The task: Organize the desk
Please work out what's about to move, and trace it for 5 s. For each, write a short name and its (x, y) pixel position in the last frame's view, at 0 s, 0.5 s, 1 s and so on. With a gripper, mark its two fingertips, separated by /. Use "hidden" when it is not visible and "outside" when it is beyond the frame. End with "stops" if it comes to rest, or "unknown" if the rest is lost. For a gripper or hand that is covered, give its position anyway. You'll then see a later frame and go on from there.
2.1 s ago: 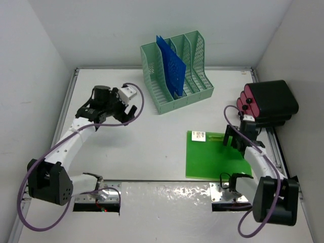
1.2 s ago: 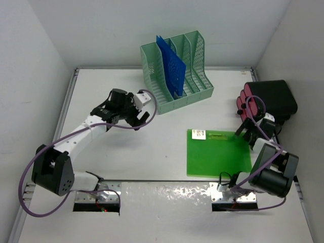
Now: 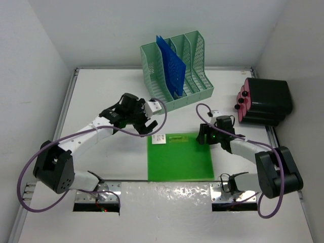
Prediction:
green plastic folder: (180, 157) (168, 157) (168, 157) (167, 157) (161, 156) (154, 154) (151, 149) (149, 145) (147, 152) (147, 154) (148, 155)
robot's left gripper: (144, 115)/(152, 130) (141, 122)/(148, 137) (130, 121)/(139, 134) (130, 122)/(139, 134) (131, 122)/(140, 134) (133, 122)/(141, 134) (130, 108)/(139, 123) (136, 94)/(143, 113) (156, 112)/(154, 130) (159, 123)/(156, 139) (161, 137)/(160, 138)
robot's right gripper: (197, 139)/(207, 138) (188, 141)/(191, 141) (196, 133)/(203, 132) (192, 139)/(197, 139) (192, 140)/(194, 141) (184, 143)/(185, 143) (184, 129)/(184, 129) (176, 123)/(176, 123) (174, 133)/(174, 132) stops

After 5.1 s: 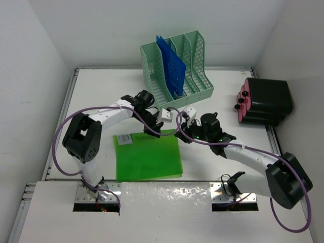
green plastic folder: (148, 155) (150, 128) (152, 107) (155, 103) (157, 102) (163, 102) (175, 104) (186, 98) (199, 70) (216, 41) (213, 39)
blue plastic folder: (172, 67) (172, 67) (175, 66) (180, 65) stops
robot's left gripper: (161, 136)/(160, 137) (157, 105)/(158, 106) (147, 86)/(149, 87) (145, 87)/(146, 87) (145, 87)/(146, 87) (148, 90)/(149, 90) (152, 97)/(168, 101) (140, 85)/(159, 93) (112, 83)/(132, 87) (116, 86)/(135, 91) (116, 89)/(134, 94)
robot's right gripper: (175, 134)/(176, 132) (190, 124)/(205, 118) (174, 128)/(190, 121) (133, 131)/(152, 117) (140, 118)/(157, 108) (158, 110)/(159, 110) (177, 118)/(179, 118) (197, 122)/(199, 122) (204, 99)/(207, 98) (230, 40)/(233, 40) (215, 47)/(217, 46)

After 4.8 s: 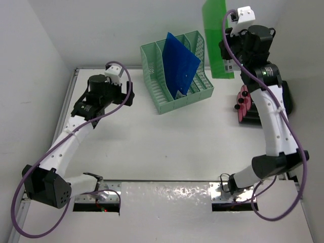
green plastic folder: (218, 38) (208, 40) (203, 41) (204, 39) (208, 37) (215, 37) (212, 38) (206, 41) (201, 45) (195, 51) (188, 57)
mint green file rack: (176, 73) (176, 73) (176, 73) (176, 73) (176, 73) (176, 73) (176, 73) (176, 73) (175, 73) (172, 72) (166, 73)
blue plastic folder: (180, 65) (180, 65) (180, 65) (180, 65) (180, 65) (180, 65) (180, 65) (180, 65) (179, 65) (177, 64) (167, 65)
robot's left gripper: (115, 89)/(134, 94) (117, 90)/(135, 95) (111, 82)/(130, 86) (112, 79)/(131, 84) (112, 79)/(131, 84) (112, 77)/(131, 83) (112, 78)/(131, 83) (112, 78)/(130, 84) stops
robot's right gripper: (221, 43)/(223, 42) (211, 48)/(213, 47) (209, 48)/(211, 48) (213, 51)/(214, 51) (217, 50)/(219, 49) (222, 50)/(223, 49) (218, 48)/(219, 47) (210, 53)/(211, 52) (203, 63)/(204, 62) (200, 63)/(202, 62) (187, 73)/(188, 72)

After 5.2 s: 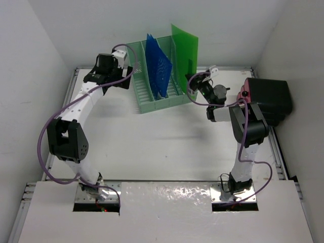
green plastic folder: (185, 60) (183, 58) (181, 58) (186, 55) (187, 53) (188, 52) (188, 47) (187, 53) (187, 62) stops
robot's left gripper: (110, 78)/(128, 83) (116, 85)/(132, 89) (118, 85)/(134, 89) (120, 83)/(136, 88) (119, 82)/(135, 88) (119, 82)/(135, 88) (119, 82)/(135, 88) (119, 82)/(135, 88) (118, 81)/(134, 88) (94, 90)/(113, 95) (78, 120)/(98, 122)
robot's right gripper: (186, 74)/(188, 74) (186, 70)/(187, 70) (183, 72)/(185, 71) (178, 71)/(188, 66) (190, 51)/(195, 49) (191, 50)/(192, 49) (192, 46)/(193, 45) (189, 60)/(191, 60) (190, 65)/(207, 60) (206, 114)/(223, 113) (207, 138)/(224, 137)

